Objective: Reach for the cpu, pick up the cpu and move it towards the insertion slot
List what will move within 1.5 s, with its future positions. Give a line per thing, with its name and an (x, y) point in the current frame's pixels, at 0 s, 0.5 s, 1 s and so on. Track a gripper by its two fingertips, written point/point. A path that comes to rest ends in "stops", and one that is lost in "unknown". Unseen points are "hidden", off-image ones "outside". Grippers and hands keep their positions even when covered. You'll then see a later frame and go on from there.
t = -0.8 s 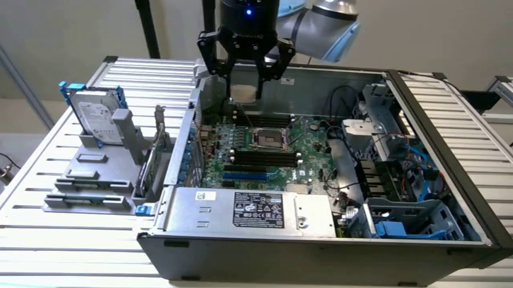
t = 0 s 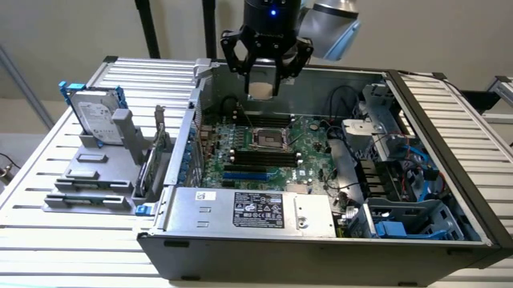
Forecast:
square cpu chip: (261, 91) (267, 88) (273, 85) (278, 82)
gripper: (246, 94)/(275, 96) (254, 90)/(281, 93) (260, 87)/(286, 89) (265, 84)/(291, 86)

